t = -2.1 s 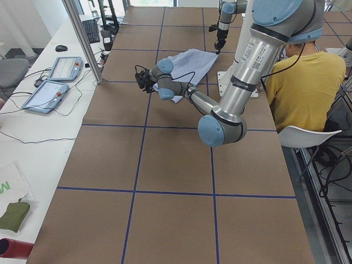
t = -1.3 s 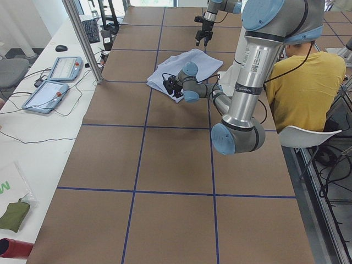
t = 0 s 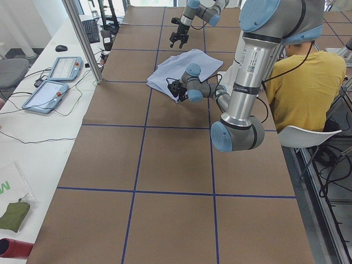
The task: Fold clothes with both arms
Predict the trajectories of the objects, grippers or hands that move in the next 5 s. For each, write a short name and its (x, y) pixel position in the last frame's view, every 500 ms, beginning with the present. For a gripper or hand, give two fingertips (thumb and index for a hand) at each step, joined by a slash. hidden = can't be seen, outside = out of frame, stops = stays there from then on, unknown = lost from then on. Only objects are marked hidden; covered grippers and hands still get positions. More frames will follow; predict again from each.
light blue shirt: (184, 72) (184, 72) (183, 72) (181, 73) (180, 74) (171, 79) (162, 84) (158, 86) stops
robot's left gripper: (178, 101)/(173, 94) (179, 101)/(174, 94) (182, 101)/(177, 95) (180, 97)/(180, 96) (171, 96)/(171, 96) (138, 94)/(138, 94) (121, 93)/(119, 89) (124, 100)/(121, 91) (126, 100)/(122, 91) stops
robot's right gripper: (171, 48)/(179, 49) (171, 49)/(179, 50) (170, 50)/(179, 50) (170, 51)/(179, 51) (170, 52)/(178, 52) (170, 52)/(178, 52) (172, 57)/(180, 56) (183, 66)/(192, 67) (192, 71)/(201, 72) (191, 72)/(199, 74) (190, 73)/(198, 75)

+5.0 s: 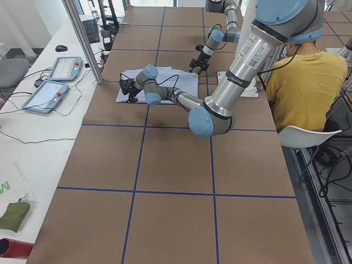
robot's left gripper: (127, 102)/(124, 93) (127, 102)/(124, 93) (127, 101)/(124, 92) (137, 96)/(133, 86) (150, 92)/(146, 83) (151, 92)/(147, 82) (152, 92)/(148, 83) (153, 92)/(148, 83) (153, 92)/(148, 83) (154, 92)/(149, 83) (173, 96)/(168, 88)

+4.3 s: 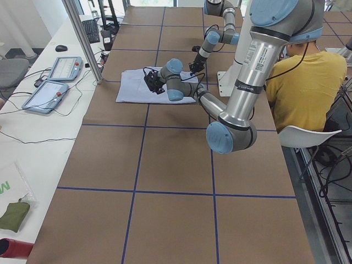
light blue shirt: (158, 86) (159, 85) (161, 85) (162, 85) (162, 85) (162, 85) (166, 84) (175, 82) (183, 81) (186, 81) (182, 83)
hand on the right: outside outside outside outside outside outside (286, 62)/(285, 59) (290, 68)/(289, 64) (291, 75)/(291, 71) (288, 83)/(289, 78) (286, 88)/(287, 83)
robot's left gripper: (153, 92)/(149, 83) (163, 95)/(159, 87) (189, 97)/(183, 89) (201, 99)/(195, 92) (202, 100)/(197, 93) (200, 100)/(197, 96) (200, 91)/(200, 91) (211, 78)/(211, 78) (221, 68)/(221, 68) (219, 67)/(218, 67) (202, 70)/(202, 69)
robot's right gripper: (190, 76)/(192, 76) (193, 74)/(193, 74) (195, 69)/(195, 69) (196, 69)/(196, 69) (196, 69)/(196, 69) (196, 69)/(196, 69) (197, 69)/(197, 69) (208, 63)/(208, 63) (214, 53)/(214, 53) (203, 50)/(204, 50) (186, 54)/(186, 54)

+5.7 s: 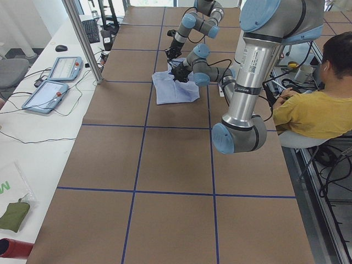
light blue shirt: (176, 86) (172, 86) (169, 86) (166, 85) stops
robot's left gripper: (174, 80)/(174, 80) (158, 91)/(158, 91) (152, 100)/(151, 99) (149, 105)/(143, 97) (143, 106)/(140, 97) (139, 120)/(142, 107) (131, 143)/(141, 131) (123, 171)/(136, 157) (121, 174)/(134, 159) (120, 172)/(133, 157) (120, 170)/(134, 156)
robot's right gripper: (168, 63)/(168, 63) (158, 70)/(158, 70) (146, 72)/(148, 72) (133, 67)/(144, 69) (135, 60)/(144, 59) (143, 38)/(148, 34) (153, 19)/(154, 15) (158, 11)/(157, 6) (160, 11)/(160, 6) stops

